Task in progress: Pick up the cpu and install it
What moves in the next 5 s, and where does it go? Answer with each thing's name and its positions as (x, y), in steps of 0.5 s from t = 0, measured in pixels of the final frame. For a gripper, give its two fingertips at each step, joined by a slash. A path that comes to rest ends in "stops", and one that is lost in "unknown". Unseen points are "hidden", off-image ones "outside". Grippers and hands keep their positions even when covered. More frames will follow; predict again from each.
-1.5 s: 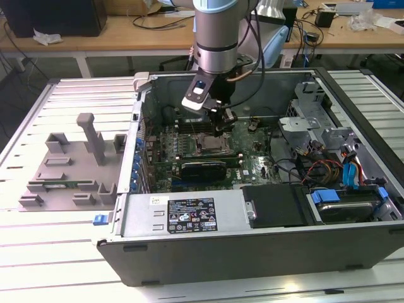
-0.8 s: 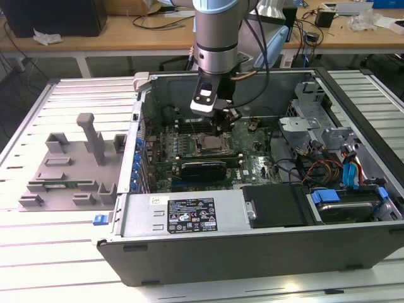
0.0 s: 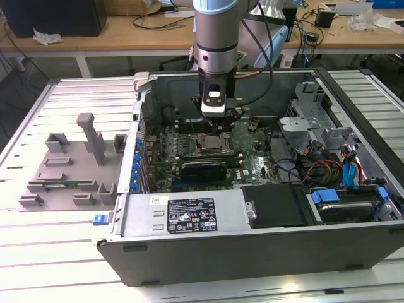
gripper: (218, 135)/(218, 135) (218, 134)/(217, 134) (217, 134)/(217, 134) (217, 134)/(217, 134) (217, 134)/(217, 134) (217, 133)/(217, 133) (216, 134)/(216, 134) (214, 137)/(214, 137) (209, 138)/(209, 138) (207, 140)/(207, 140) (203, 142)/(203, 142)

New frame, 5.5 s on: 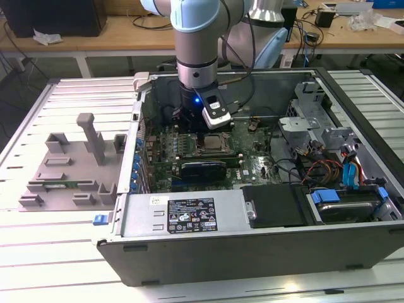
gripper: (201, 143)/(201, 143) (200, 144)/(200, 144) (200, 144)/(200, 144) (200, 144)/(200, 144) (200, 144)/(200, 144) (200, 139)/(200, 139) (200, 131)/(200, 131) (201, 127)/(200, 127) (201, 127)/(201, 127) (209, 127)/(209, 127) (216, 127)/(216, 127)

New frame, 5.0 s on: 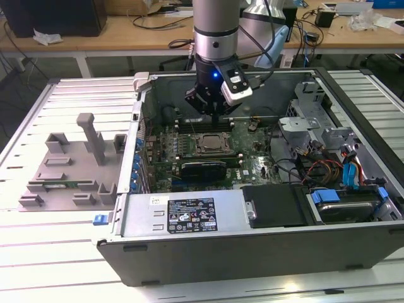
gripper: (216, 127)/(216, 127) (216, 127)/(216, 127) (216, 127)/(216, 127) (215, 127)/(214, 127) (212, 127)/(212, 127) (210, 127)/(210, 127) (207, 127)/(207, 127) (203, 127)/(203, 127) (200, 127)/(200, 127) (196, 127)/(195, 127) (188, 127)/(188, 127)

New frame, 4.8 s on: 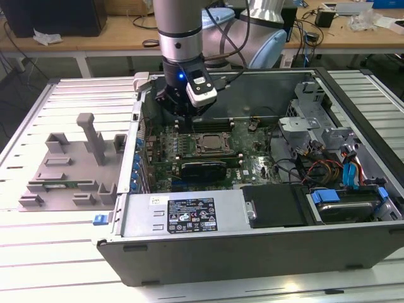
gripper: (191, 127)/(191, 127) (185, 127)/(185, 127) (180, 127)/(180, 127) (179, 127)/(178, 127) (178, 125)/(178, 125) (177, 121)/(177, 121) (179, 119)/(178, 119) (180, 117)/(180, 117) (181, 116)/(180, 116) (184, 116)/(184, 116) (185, 116)/(185, 116)

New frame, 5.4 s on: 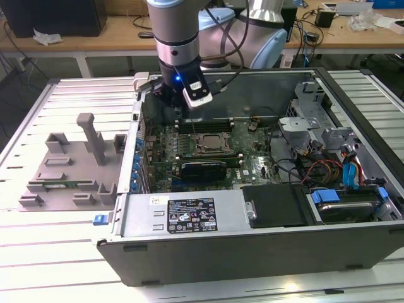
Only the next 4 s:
thin metal CPU socket lever: (194, 127) (202, 128) (208, 128) stops
gripper: (188, 116)/(188, 116) (193, 116)/(193, 116) (198, 116)/(198, 116) (198, 116)/(198, 116) (200, 118)/(200, 118) (202, 120)/(202, 120) (204, 121)/(203, 121) (205, 123)/(205, 122) (206, 124)/(206, 124)

